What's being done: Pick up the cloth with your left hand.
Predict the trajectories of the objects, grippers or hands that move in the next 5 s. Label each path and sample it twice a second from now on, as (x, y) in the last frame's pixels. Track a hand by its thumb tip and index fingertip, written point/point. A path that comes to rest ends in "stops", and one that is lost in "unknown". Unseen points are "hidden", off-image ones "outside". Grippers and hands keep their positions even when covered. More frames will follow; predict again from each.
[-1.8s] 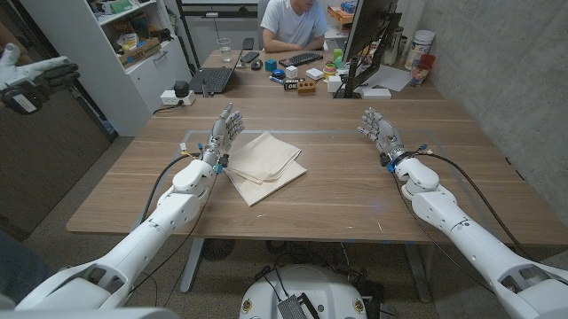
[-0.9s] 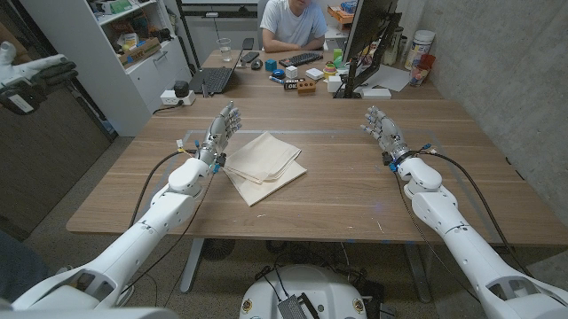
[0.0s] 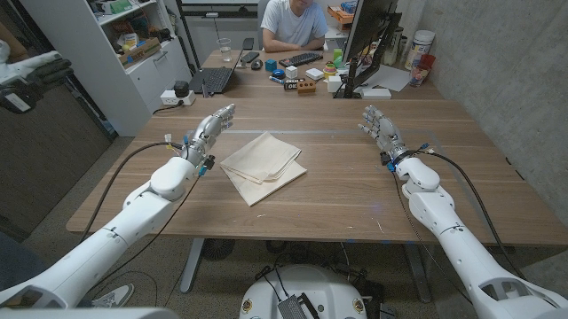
left robot hand: (232, 123)/(233, 105) (237, 113)/(240, 108) (245, 118)/(239, 107) (249, 126)/(240, 110) (251, 138)/(243, 116) (257, 148)/(250, 125) (262, 157)/(257, 135) (263, 162)/(260, 139) (269, 166)/(266, 144) (275, 170)/(272, 148) (281, 175)/(277, 152)

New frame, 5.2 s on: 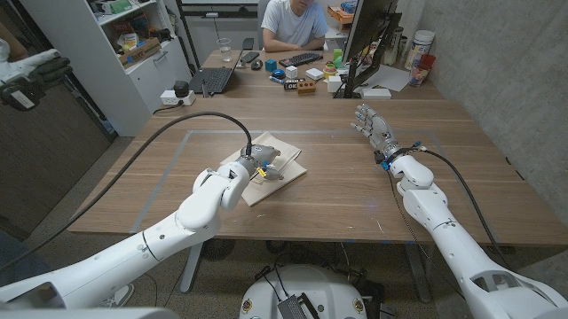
left robot hand: (283, 177)/(280, 154) (283, 180)/(280, 156) (281, 183)/(279, 159) (282, 185)/(280, 163) (282, 187)/(280, 166) (281, 189)/(279, 168) (279, 188)/(276, 169) (279, 190)/(276, 172) (277, 190)/(274, 174) (272, 189)/(268, 175) (264, 185)/(260, 175)

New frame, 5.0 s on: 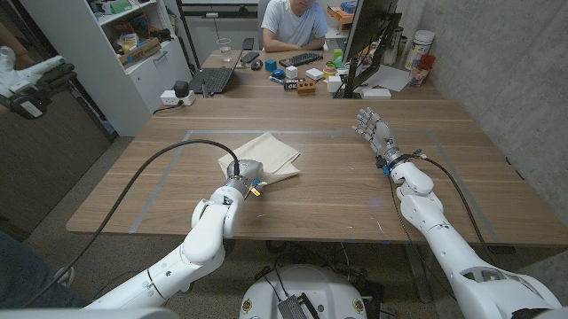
cream cloth: (258, 164) (258, 164) (259, 165) (257, 167) (257, 178) (258, 182) (259, 183) (264, 183) (268, 178) (270, 171) (274, 164)
left robot hand: (264, 185)/(260, 175) (262, 184)/(259, 175) (263, 183)/(261, 176) (263, 183)/(261, 176) (263, 185)/(261, 179) (264, 183)/(262, 176) (266, 178)/(264, 172) (268, 167)/(267, 162) (271, 150)/(271, 145) (273, 132)/(274, 126) (276, 114)/(276, 108)
gloved human hand: (6, 48)/(63, 58) (8, 48)/(65, 58) (7, 45)/(64, 55) (4, 44)/(60, 54) (1, 47)/(59, 55) (0, 47)/(58, 54) (1, 46)/(57, 53) (0, 44)/(55, 50) (0, 43)/(54, 47) (0, 43)/(52, 44) (0, 43)/(51, 42)

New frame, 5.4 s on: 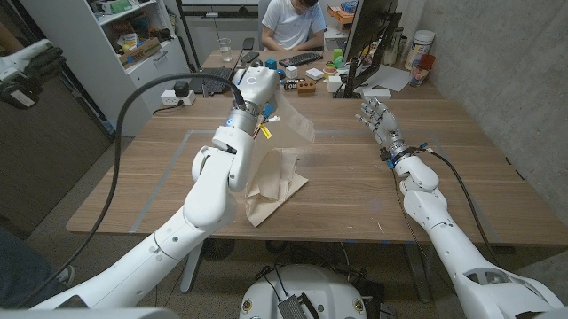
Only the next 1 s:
cream cloth: (276, 158) (276, 152) (280, 144)
left robot hand: (278, 100)/(279, 94) (275, 81)/(277, 74) (272, 62)/(274, 54)

